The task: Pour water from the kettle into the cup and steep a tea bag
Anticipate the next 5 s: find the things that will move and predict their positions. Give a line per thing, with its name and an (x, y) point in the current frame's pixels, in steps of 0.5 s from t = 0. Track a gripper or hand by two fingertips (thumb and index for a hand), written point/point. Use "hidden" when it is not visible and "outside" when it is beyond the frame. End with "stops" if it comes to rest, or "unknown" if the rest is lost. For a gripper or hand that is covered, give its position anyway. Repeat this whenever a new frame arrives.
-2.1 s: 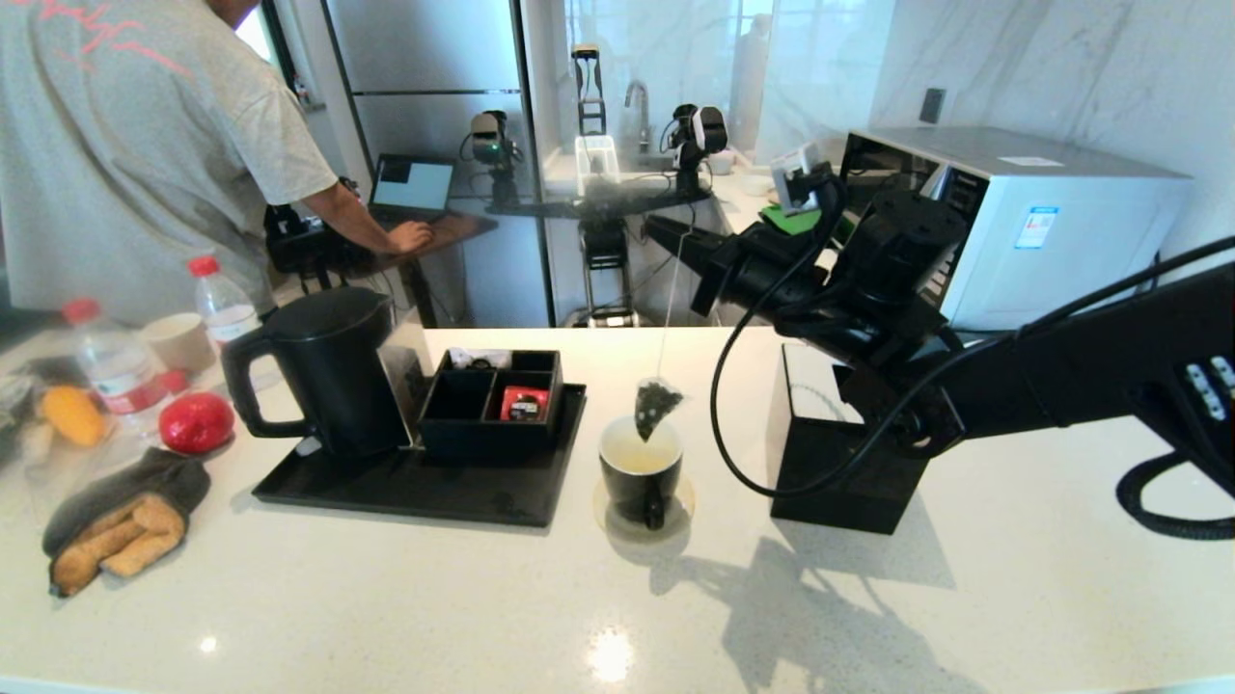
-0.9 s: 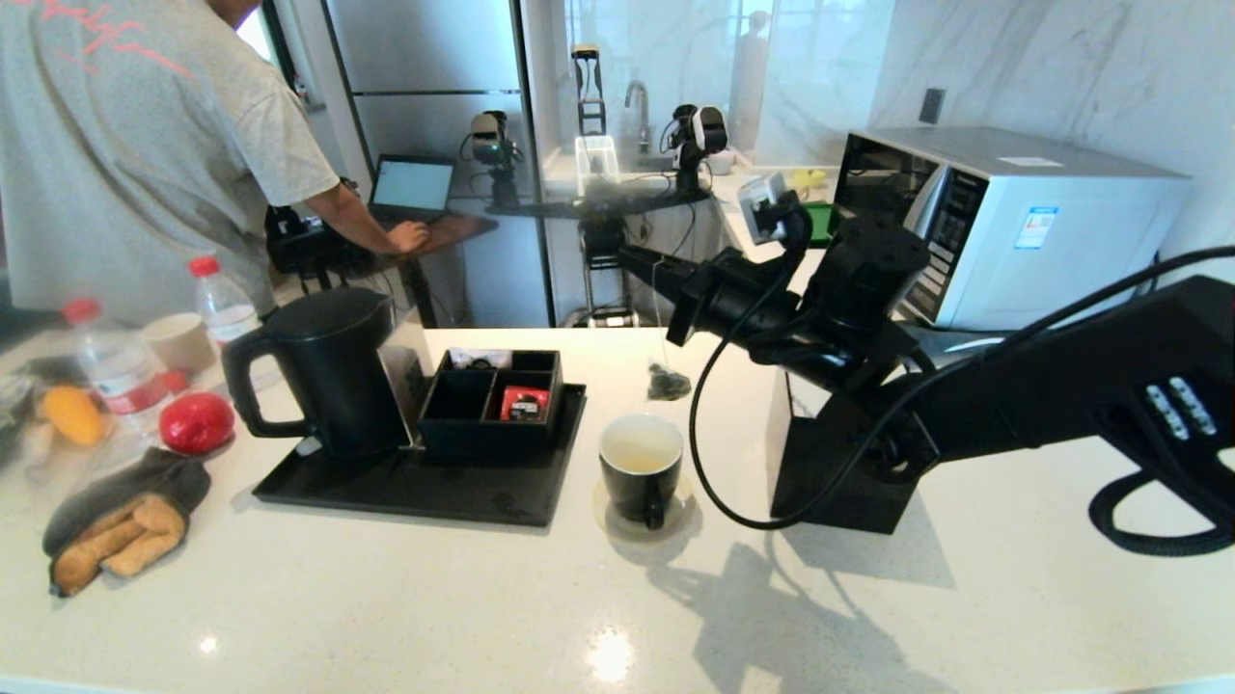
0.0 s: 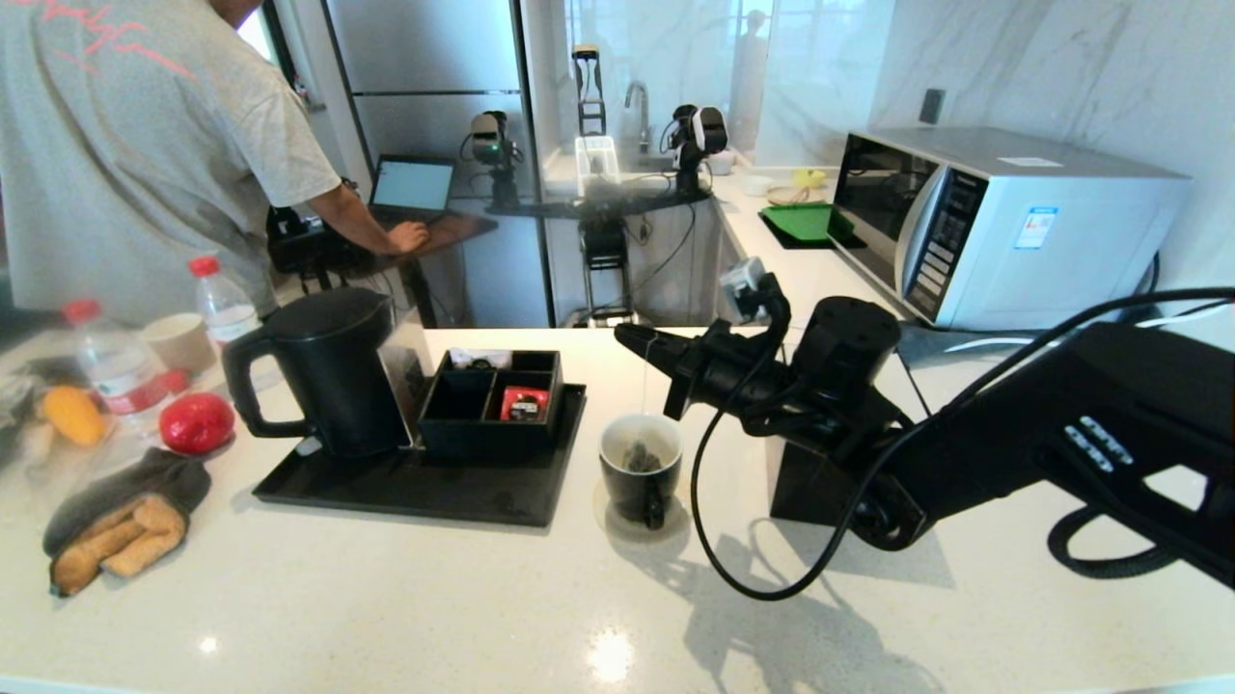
tea bag: (641, 459) (644, 466) (645, 468) (645, 468) hidden (638, 456) (624, 438) (638, 458) (641, 468) (641, 463) (644, 453)
person's right hand: (417, 226)/(430, 235) (417, 226)/(430, 235) (417, 226)/(430, 235) (417, 226)/(430, 235) (417, 226)/(430, 235) (417, 224)/(431, 234) (404, 208)/(417, 218) (360, 180)/(372, 193) stops
robot's right gripper: (617, 327)/(618, 327) (615, 348)/(617, 347) (626, 364)/(627, 363) (655, 367)/(657, 367) (626, 389)/(628, 389) (631, 330)/(633, 330) (631, 290)/(634, 289) (636, 333)/(638, 332) (640, 374)/(642, 374) (641, 367)/(643, 367) (647, 305)/(649, 305)

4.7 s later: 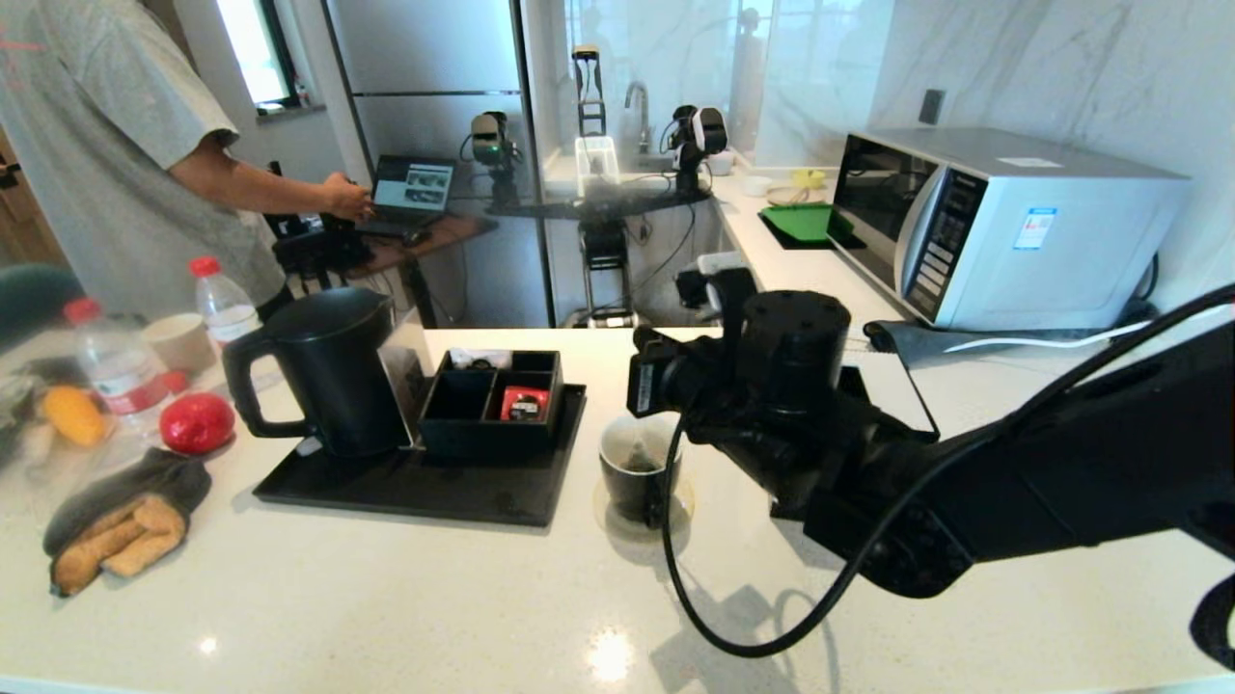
tea bag: (641, 461) (647, 446) (647, 443) (642, 457) (642, 464) (645, 456) (649, 448) (654, 443) (661, 440) (670, 437) (679, 435)
robot's right gripper: (642, 335)/(645, 335) (651, 296)/(653, 296) (652, 297)/(655, 296) (651, 333)/(653, 333) (643, 366)/(645, 365) (643, 356)/(644, 355) (649, 303)/(652, 303) (661, 311)/(664, 311) (685, 297)/(687, 297) (705, 290)/(707, 290) (705, 292)/(708, 292)

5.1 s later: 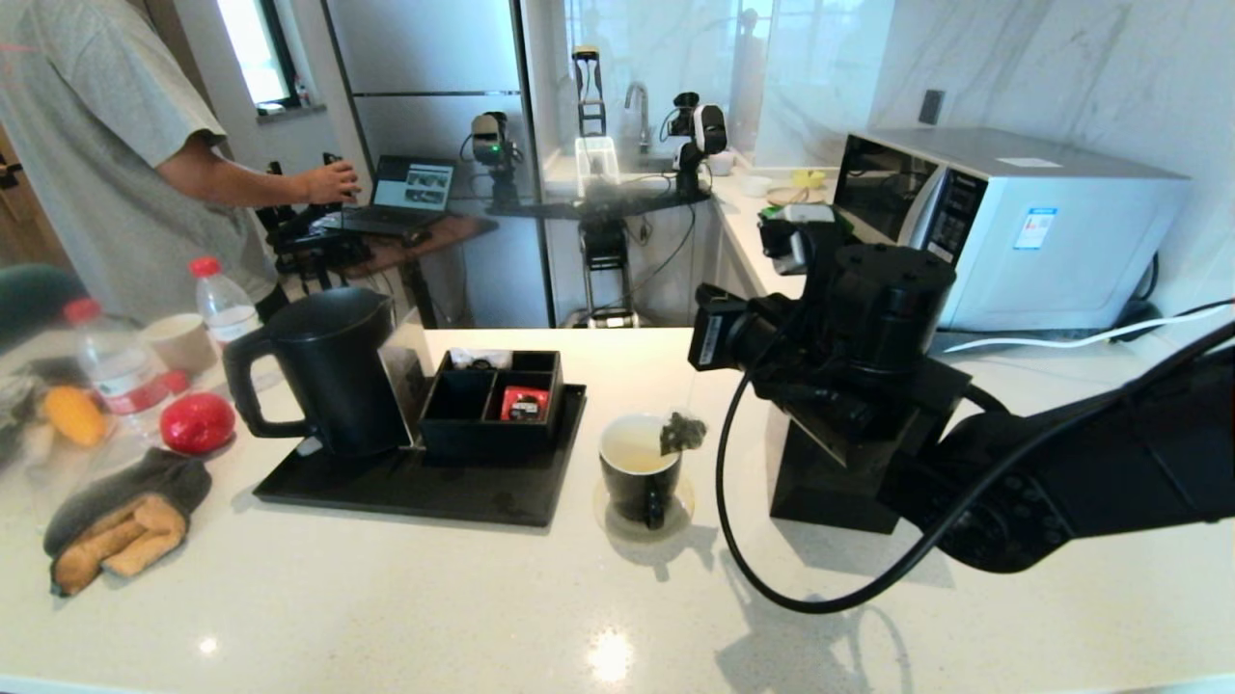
tea bag: (681, 434) (724, 408) (789, 362) (808, 365) (826, 367) (843, 371) (847, 374) (849, 376) (849, 382) (851, 391) hidden
person's right hand: (347, 166)/(359, 179) (361, 124)/(372, 136) (369, 127)/(394, 148) (378, 133)/(396, 153) (388, 139)/(398, 158) (399, 140)/(406, 157) (404, 132)/(414, 150) (409, 131)/(419, 148) (421, 123)/(428, 141) (427, 120)/(434, 137) (432, 120)/(438, 137)
robot's right gripper: (706, 293)/(708, 293) (736, 255)/(738, 255) (823, 197)/(825, 198) (884, 179)/(886, 179) (893, 191)/(895, 192) (903, 221)/(905, 221) (899, 228)/(901, 229) (899, 245)/(901, 245) (889, 275)/(891, 275) (887, 279)/(889, 280) (882, 286)/(885, 287)

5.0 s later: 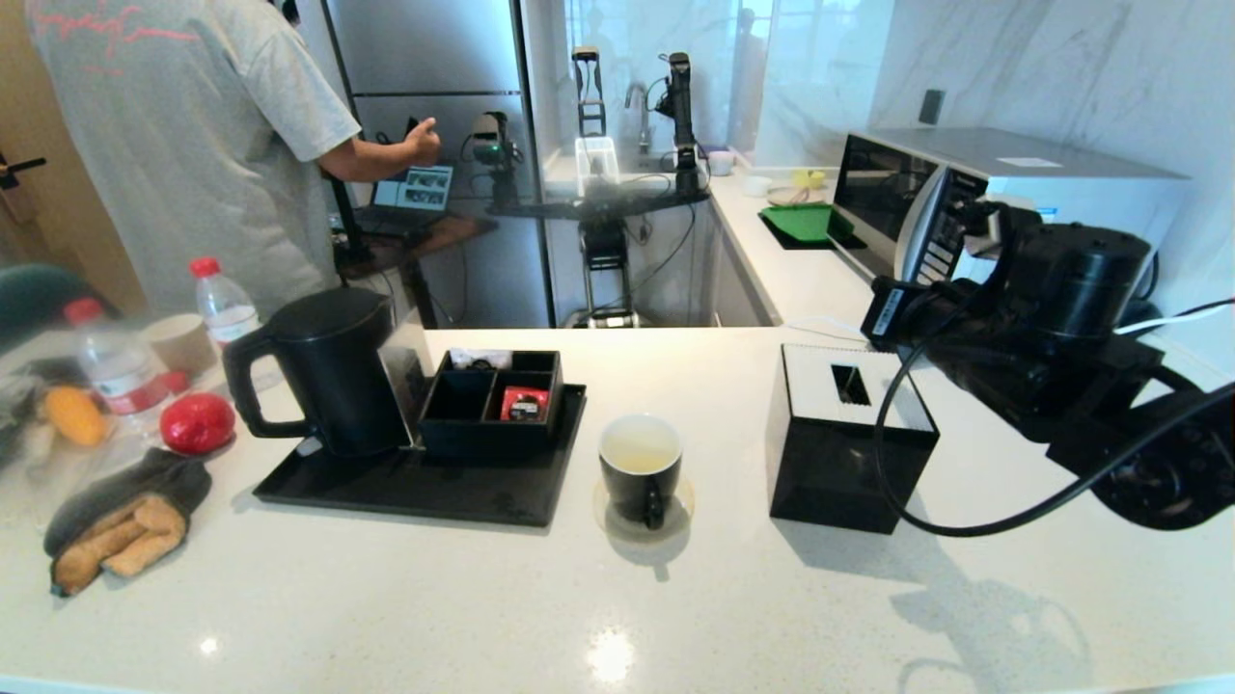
robot's right gripper: (882, 286)/(885, 287) (879, 298)/(881, 299) (877, 304)/(879, 304) (869, 302)/(885, 304) (846, 300)/(908, 305) (844, 300)/(927, 300) (879, 300)/(975, 293) (907, 308)/(1008, 297) (935, 321)/(1039, 309) (946, 342)/(1051, 328) (950, 383)/(1053, 368)

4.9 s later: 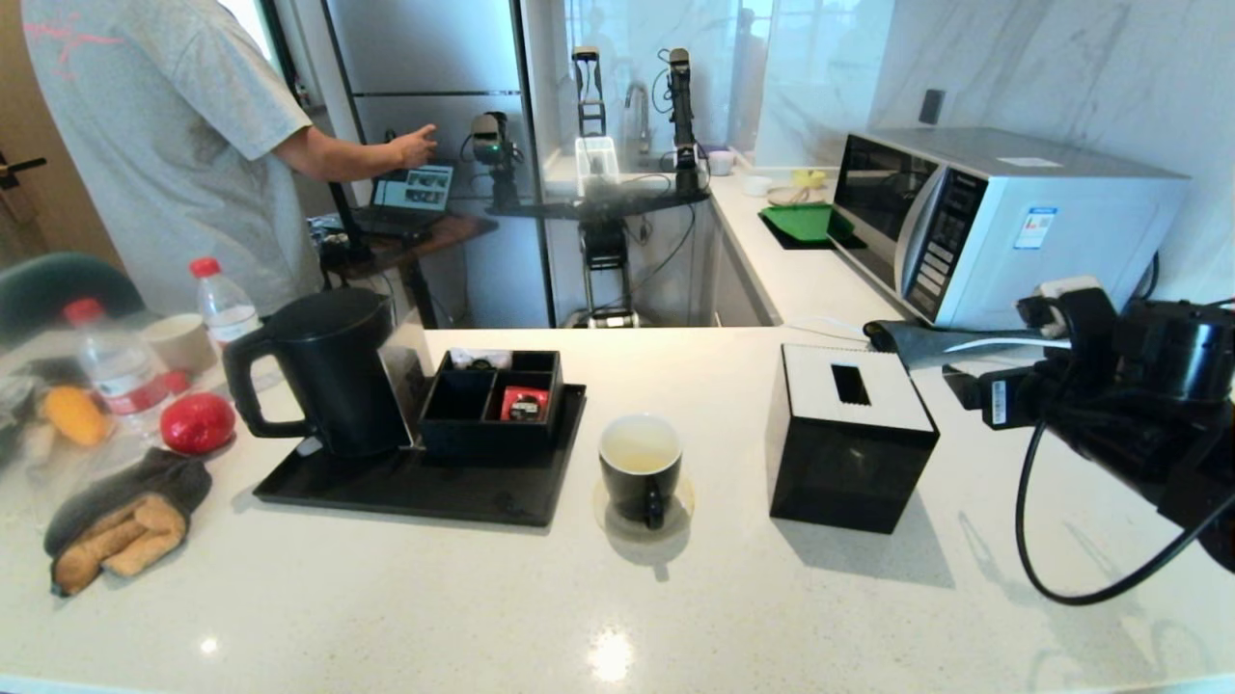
person's right hand: (432, 125)/(436, 143) (436, 127)/(442, 144) (440, 129)/(447, 144) (443, 129)/(448, 145) (445, 130)/(450, 145) (447, 131)/(455, 145) (452, 131)/(460, 146) (453, 131)/(463, 147) (455, 131)/(464, 147) (449, 125)/(457, 140) (434, 123)/(442, 138)
robot's right gripper: (949, 372)/(1053, 357) (945, 408)/(1046, 388) (934, 438)/(1028, 413) (921, 459)/(1010, 429) (922, 464)/(1012, 432) (980, 439)/(1080, 417) (1057, 384)/(1141, 376) (1142, 328)/(1145, 328) (1230, 307)/(1233, 306) outside outside

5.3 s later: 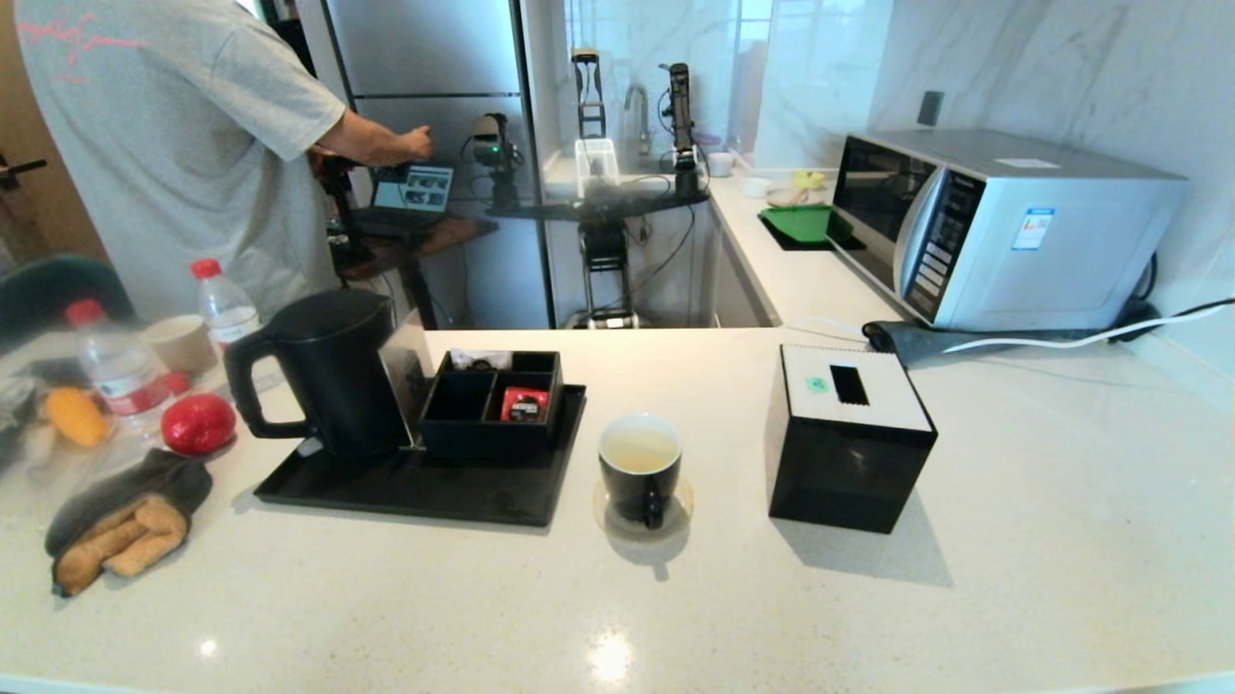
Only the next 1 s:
person's right hand: (425, 127)/(432, 141) (407, 129)/(415, 144) (392, 131)/(399, 147)

